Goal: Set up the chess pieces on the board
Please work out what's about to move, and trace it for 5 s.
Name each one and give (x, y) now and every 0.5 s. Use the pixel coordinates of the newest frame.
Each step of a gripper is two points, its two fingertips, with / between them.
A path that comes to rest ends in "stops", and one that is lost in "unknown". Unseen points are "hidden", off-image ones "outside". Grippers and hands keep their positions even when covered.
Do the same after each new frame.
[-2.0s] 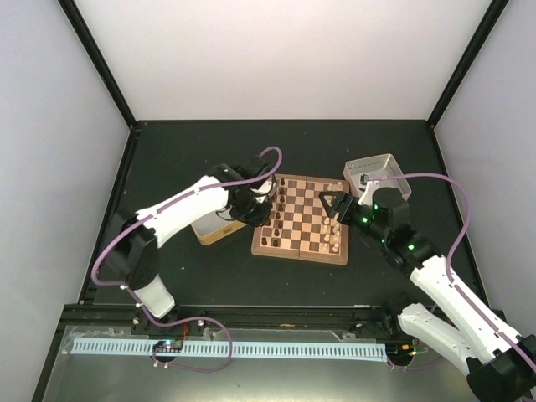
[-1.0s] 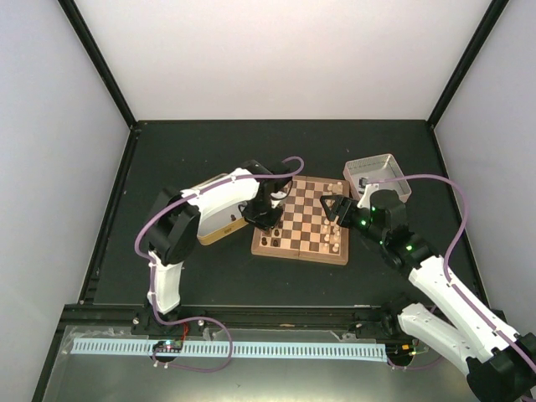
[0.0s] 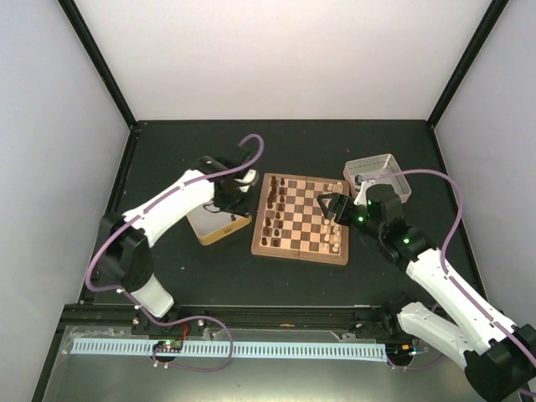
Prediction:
dark chess piece: (233, 218) (233, 218) (233, 218) (243, 207) (242, 207) (240, 208) (240, 208) (240, 208) (240, 208) (238, 196) (234, 176)
left gripper: (245, 217)/(250, 213) (223, 201)/(230, 199) (215, 186)/(221, 185) (210, 185)/(216, 184) (198, 199)/(203, 198) (195, 199)/(208, 188) (209, 210)/(225, 191) (224, 217)/(238, 199) (232, 214)/(243, 199) (233, 198)/(239, 190) (229, 177)/(233, 171)
right gripper: (327, 218)/(317, 197) (320, 216)/(312, 199) (313, 210)/(307, 196) (317, 200)/(317, 185) (318, 198)/(320, 183) (325, 191)/(326, 176) (334, 194)/(334, 177) (340, 197)/(340, 178) (341, 197)/(341, 178) (326, 197)/(322, 179) (302, 198)/(292, 180)

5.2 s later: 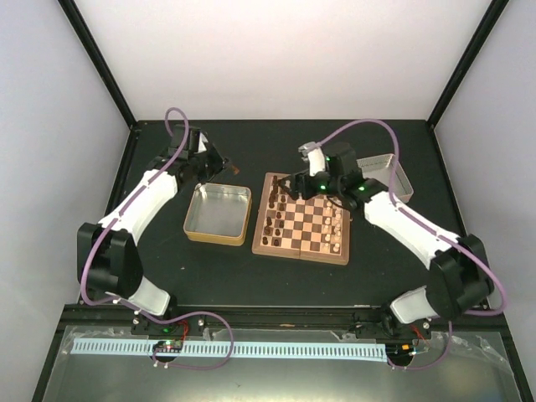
dark chess piece: (233, 168) (252, 155) (258, 155) (260, 158) (262, 161) (262, 165) (265, 179) (269, 193) (270, 204) (271, 210) (271, 212)
left gripper: (228, 168)/(230, 163) (250, 157)/(250, 151) (256, 157)/(256, 151) (258, 160)/(259, 155) (259, 163)/(260, 158) (258, 165)/(260, 161) (262, 181)/(264, 175) (267, 195)/(271, 190) (268, 206)/(273, 201) (268, 212)/(274, 208) (269, 213)/(275, 209)
right gripper: (292, 199)/(280, 180) (267, 180)/(256, 163) (263, 175)/(254, 160) (266, 175)/(258, 161) (268, 175)/(261, 164) (271, 181)/(262, 170) (303, 195)/(297, 176) (329, 203)/(328, 178) (333, 204)/(334, 181) stops

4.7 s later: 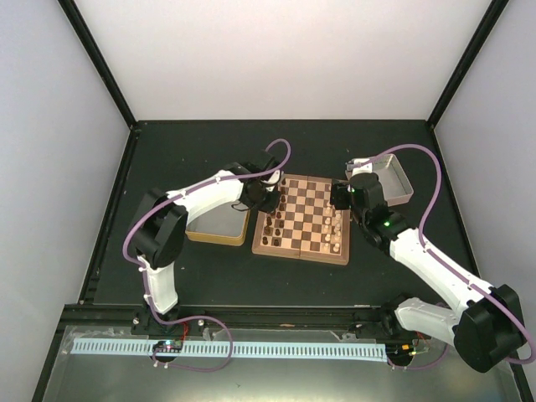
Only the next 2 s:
left gripper: (269, 213)/(275, 209) (269, 213)/(275, 209) (269, 214)/(276, 210) (263, 207)/(269, 189) (211, 229)/(220, 196)
right gripper: (332, 205)/(333, 183) (332, 205)/(333, 183) (332, 205)/(333, 183) (340, 205)/(342, 182) (370, 222)/(373, 197)

